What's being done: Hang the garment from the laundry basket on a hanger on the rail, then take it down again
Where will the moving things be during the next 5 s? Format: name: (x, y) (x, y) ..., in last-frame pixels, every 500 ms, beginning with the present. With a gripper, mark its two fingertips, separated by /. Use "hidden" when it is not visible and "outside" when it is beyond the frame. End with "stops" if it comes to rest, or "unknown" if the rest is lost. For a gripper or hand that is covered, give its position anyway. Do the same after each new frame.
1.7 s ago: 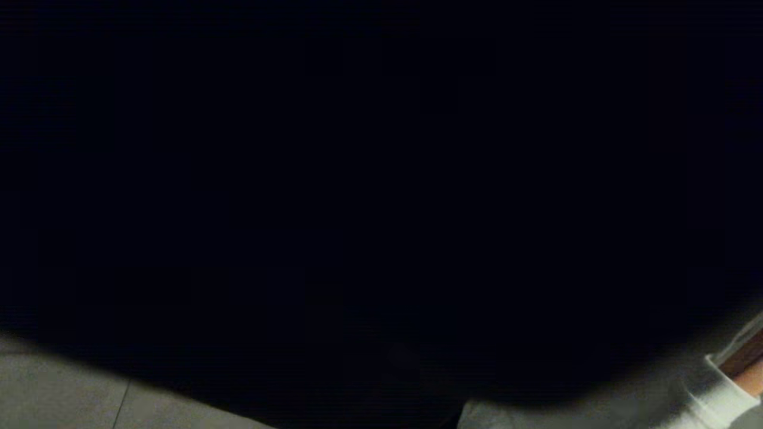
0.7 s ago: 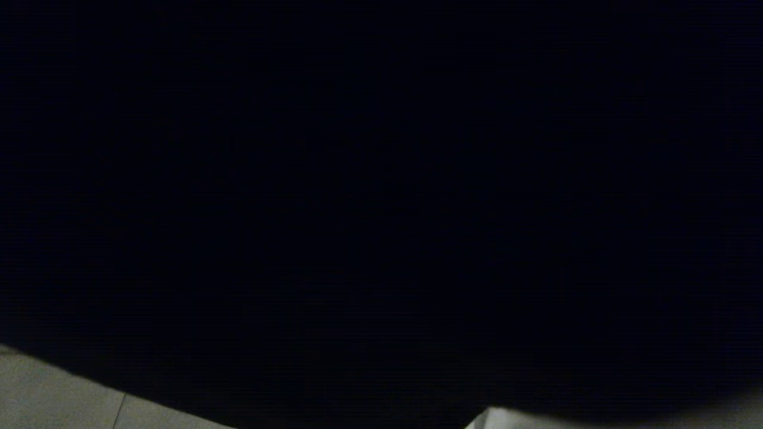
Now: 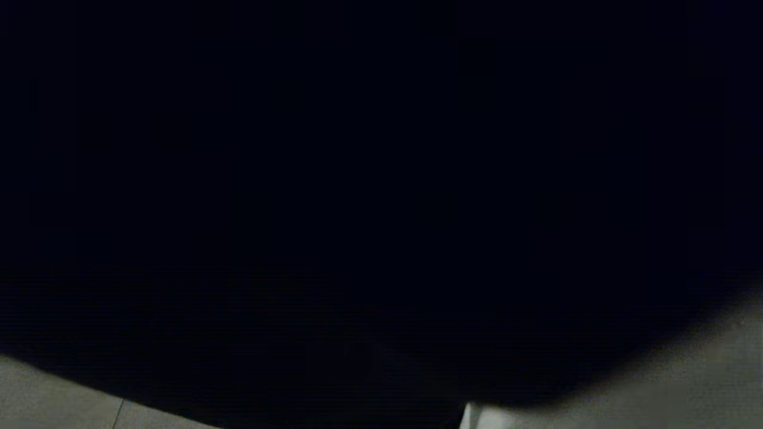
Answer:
white printed T-shirt: (662, 399) (662, 402) (656, 410) (641, 387) (632, 363) (632, 374) (632, 381) (632, 381) hidden (718, 379) (697, 369)

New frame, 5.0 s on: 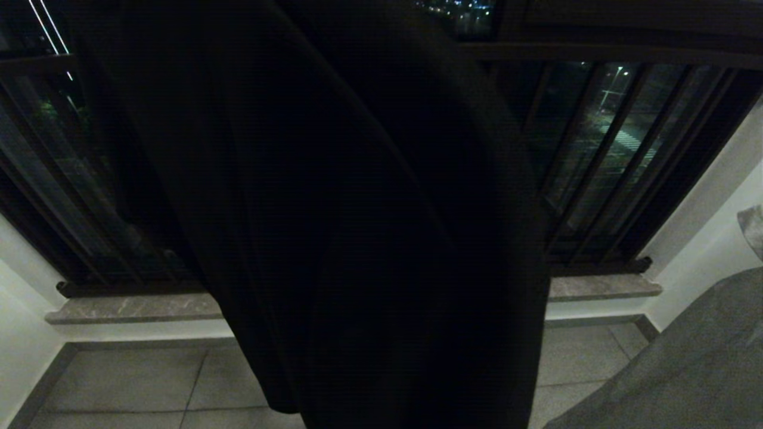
white printed T-shirt: (697, 369) (702, 369) (706, 369) (706, 369) (697, 369) (703, 368) (693, 358) (674, 344) (641, 320) (574, 287) (516, 264)
wooden hanger: hidden hidden hidden hidden hidden hidden hidden hidden (729, 315) (666, 219) (605, 146)

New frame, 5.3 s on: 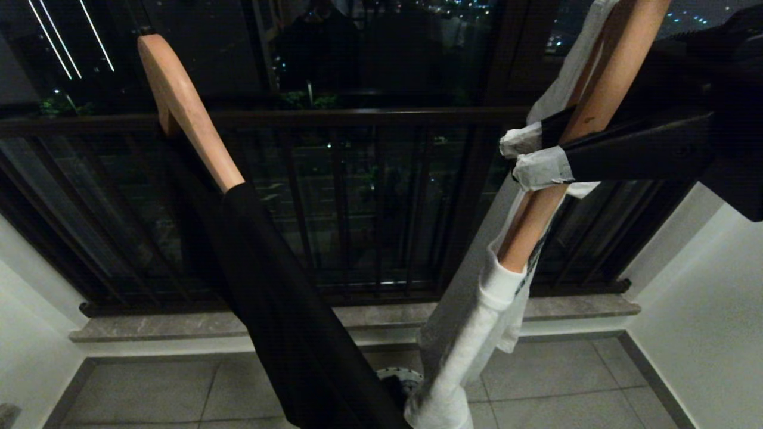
white printed T-shirt: (495, 268) (472, 296) (459, 304) (440, 301) (418, 294) (398, 286) (395, 285) (393, 282) (392, 275) (393, 265) (390, 264)
wooden hanger: (569, 137) (552, 176) (539, 214) (508, 212) (461, 181) (435, 156) (431, 145) (428, 136) (425, 128) (423, 123) (419, 128)
right gripper: (514, 174)/(501, 145) (487, 220)/(467, 186) (479, 269)/(449, 229) (455, 255)/(426, 221) (419, 197)/(398, 177) (401, 159)/(387, 145) (397, 146)/(384, 132) (392, 138)/(378, 123) (389, 130)/(376, 115) (391, 124)/(380, 110) (386, 134)/(378, 122)

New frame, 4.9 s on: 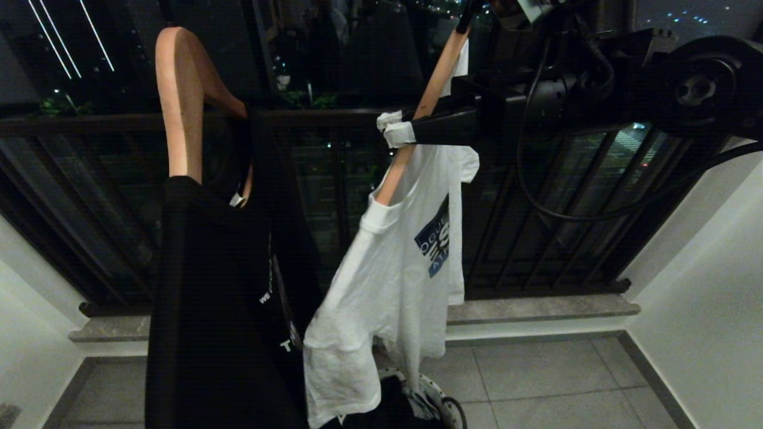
white printed T-shirt: (391, 265) (383, 263) (376, 268) (373, 265) (370, 263) (371, 268) (370, 263) (371, 260) (368, 258) (364, 256) (361, 254)
wooden hanger: (418, 129) (419, 124) (409, 122) (408, 118) (407, 115) (404, 124) (405, 118) (408, 111) (403, 108) (396, 107) (390, 105)
right gripper: (385, 135)/(378, 123) (389, 128)/(379, 115) (378, 123)/(367, 110) (377, 117)/(366, 103) (376, 110)/(364, 96) (371, 126)/(359, 113) (372, 120)/(361, 106) (376, 109)/(364, 93) (370, 107)/(359, 92) (362, 109)/(351, 93) (354, 111)/(343, 94)

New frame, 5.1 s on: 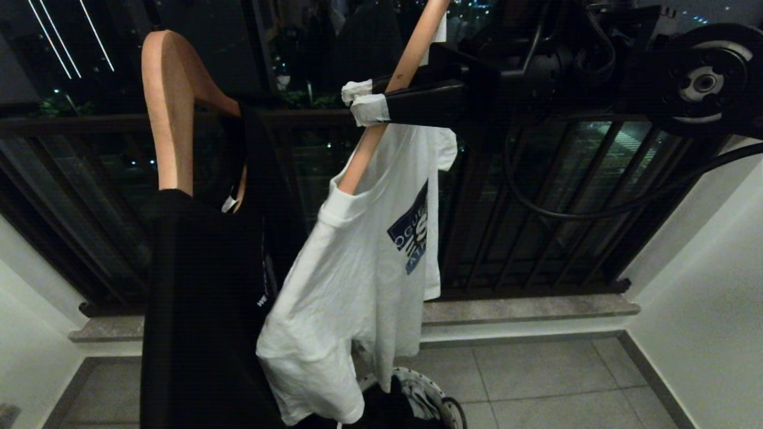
white printed T-shirt: (360, 254) (357, 256) (358, 259) (358, 257) (358, 255) (359, 254) (361, 258) (365, 266) (376, 286) (392, 297) (405, 312)
wooden hanger: (389, 105) (384, 107) (385, 108) (386, 106) (388, 104) (389, 101) (389, 105) (394, 117) (405, 131) (433, 131) (446, 157)
right gripper: (353, 111)/(342, 94) (349, 113)/(339, 95) (351, 114)/(340, 97) (352, 111)/(341, 93) (353, 108)/(342, 90) (354, 105)/(343, 87) (355, 111)/(345, 94) (358, 125)/(351, 110) (362, 147)/(354, 136) (388, 160)/(369, 139) (478, 216)/(432, 173)

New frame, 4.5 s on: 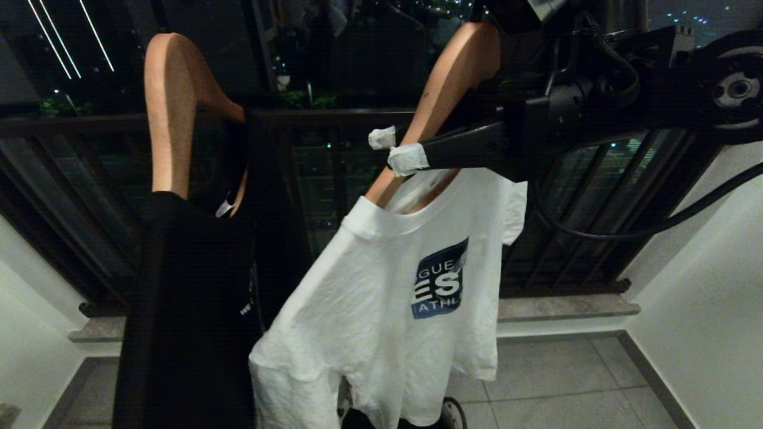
white printed T-shirt: (393, 298) (406, 313) (418, 328) (414, 325) (410, 310) (410, 304) (417, 307) (432, 316) (440, 319) (427, 310) (419, 303)
wooden hanger: (435, 131) (447, 158) (458, 186) (451, 186) (441, 164) (447, 154) (463, 160) (475, 178) (479, 186) (461, 170) (451, 157)
right gripper: (390, 161)/(370, 139) (484, 219)/(436, 175) (579, 278)/(503, 211) (658, 321)/(582, 251) outside outside outside outside outside outside outside

